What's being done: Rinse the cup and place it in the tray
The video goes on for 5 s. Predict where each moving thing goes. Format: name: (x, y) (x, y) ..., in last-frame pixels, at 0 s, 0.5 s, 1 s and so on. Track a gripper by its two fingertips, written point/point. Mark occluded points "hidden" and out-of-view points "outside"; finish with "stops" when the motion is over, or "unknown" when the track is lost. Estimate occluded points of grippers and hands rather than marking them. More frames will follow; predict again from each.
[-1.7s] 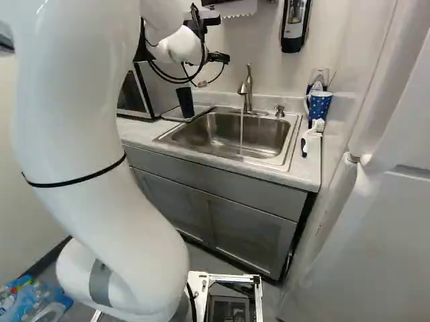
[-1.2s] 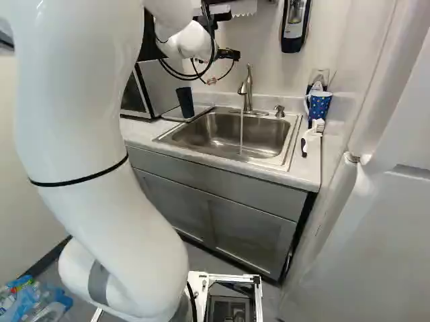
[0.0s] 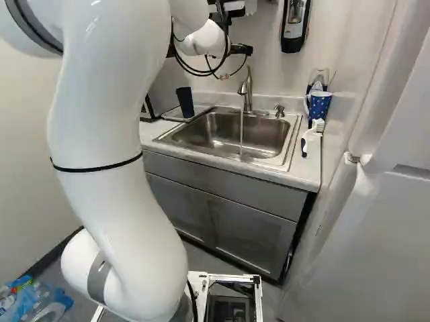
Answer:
black gripper with orange tips: (224, 49)/(251, 52) (226, 49)/(252, 52) (226, 50)/(253, 52) (226, 51)/(252, 54) (224, 56)/(251, 58) (220, 61)/(250, 62) (218, 65)/(249, 65) (216, 66)/(247, 65) (215, 66)/(246, 65) (209, 66)/(240, 66) (206, 70)/(237, 69)

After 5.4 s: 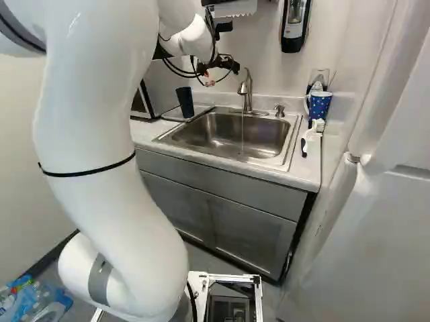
black gripper with orange tips: (206, 76)/(236, 74) (204, 86)/(234, 85) (199, 91)/(231, 91) (195, 94)/(230, 93) (195, 98)/(231, 97) (201, 101)/(235, 102) (205, 104)/(238, 105) (206, 104)/(239, 105) (201, 103)/(233, 105) (196, 95)/(230, 95) (199, 80)/(231, 80)

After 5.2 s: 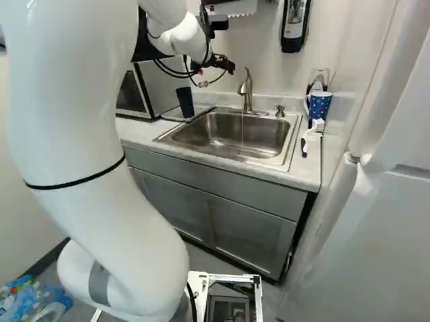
black gripper with orange tips: (201, 74)/(231, 74) (208, 66)/(238, 64) (215, 63)/(245, 60) (218, 64)/(248, 61) (219, 66)/(248, 64) (218, 69)/(248, 67) (218, 71)/(247, 68) (214, 69)/(243, 66) (204, 71)/(235, 67) (196, 80)/(227, 76) (192, 93)/(223, 88)

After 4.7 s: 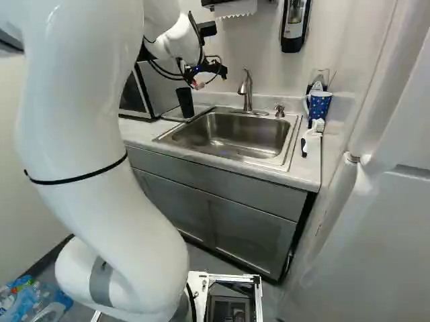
black gripper with orange tips: (193, 85)/(224, 80) (191, 98)/(222, 93) (190, 109)/(220, 105) (196, 114)/(227, 111) (202, 117)/(233, 115) (205, 117)/(236, 117) stops

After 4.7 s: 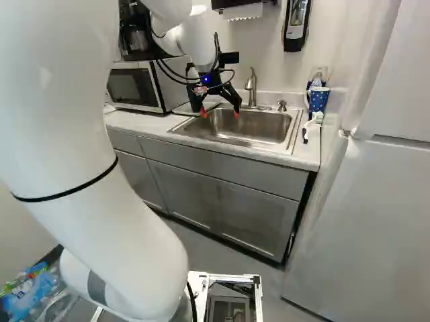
metal faucet handle: (253, 72) (247, 72) (240, 71) (233, 70) stops
black gripper with orange tips: (205, 117)/(236, 117) (205, 118)/(236, 117) (204, 118)/(236, 117) (204, 118)/(236, 117) (204, 118)/(236, 117) (204, 118)/(236, 117) (204, 119)/(235, 118) (202, 121)/(234, 122) (201, 126)/(231, 127) (197, 131)/(227, 133) (192, 137)/(224, 138)

